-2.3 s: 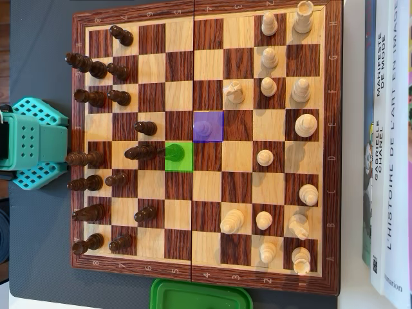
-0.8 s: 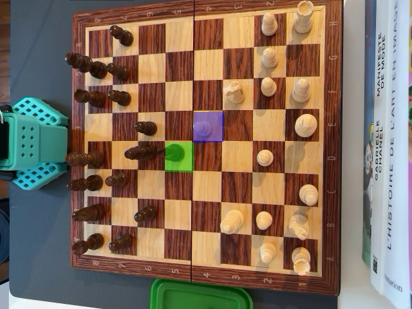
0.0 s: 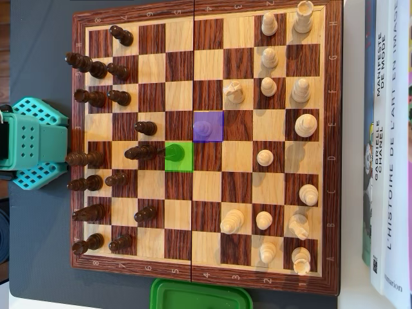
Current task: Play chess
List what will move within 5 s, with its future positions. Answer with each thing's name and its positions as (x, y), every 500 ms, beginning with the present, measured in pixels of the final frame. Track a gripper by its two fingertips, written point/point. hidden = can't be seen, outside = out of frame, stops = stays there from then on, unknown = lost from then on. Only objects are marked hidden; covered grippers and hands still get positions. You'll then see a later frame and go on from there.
gripper: outside outside outside outside outside (102, 123)/(100, 157) (110, 132)/(110, 157) (146, 135)/(147, 157) (135, 142)/(136, 163) (140, 143)/(141, 163) (149, 143)/(150, 162)

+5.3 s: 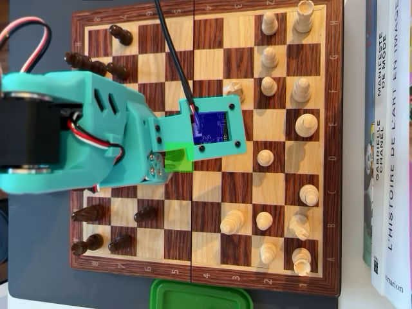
black knight: (171, 153) (171, 153) hidden hidden hidden hidden hidden (138, 276) hidden (183, 308) (180, 302)
gripper: (160, 138)/(162, 157) (160, 138)/(162, 157) (161, 142)/(161, 161) (167, 142)/(168, 161) (167, 144)/(167, 144) (168, 142)/(168, 142) (146, 191)/(146, 191) (127, 275)/(127, 275) outside outside outside

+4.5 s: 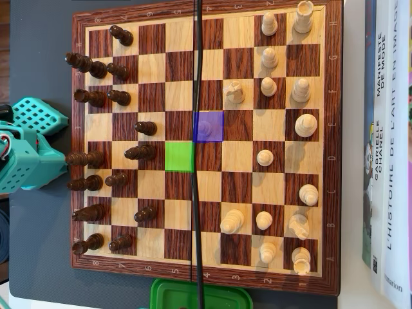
gripper: outside outside (171, 276)/(169, 298) (157, 168)/(158, 188) (169, 122)/(172, 141) (179, 118)/(182, 136) (190, 119)/(193, 136) (196, 119)/(199, 136) (195, 114)/(198, 131) stops

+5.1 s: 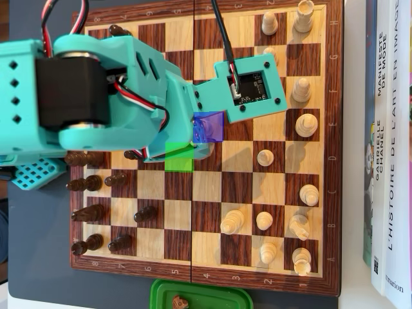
white pawn: (203, 129) hidden hidden (200, 123) (187, 139) hidden hidden hidden hidden hidden hidden
gripper: (199, 115)/(202, 132) (198, 115)/(200, 127) (198, 115)/(199, 118) (199, 114)/(200, 116) (181, 131)/(181, 134) (168, 146)/(168, 148) (166, 149)/(166, 151) (169, 149)/(169, 152) stops

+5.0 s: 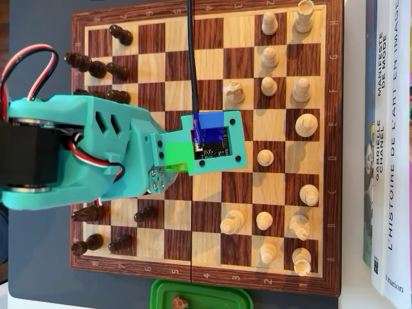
gripper: (170, 149)/(170, 151) (170, 147)/(170, 151) (170, 146)/(171, 160) (171, 145)/(173, 166) (170, 143)/(171, 167) (173, 143)/(174, 170) (165, 97)/(165, 137) outside outside outside outside

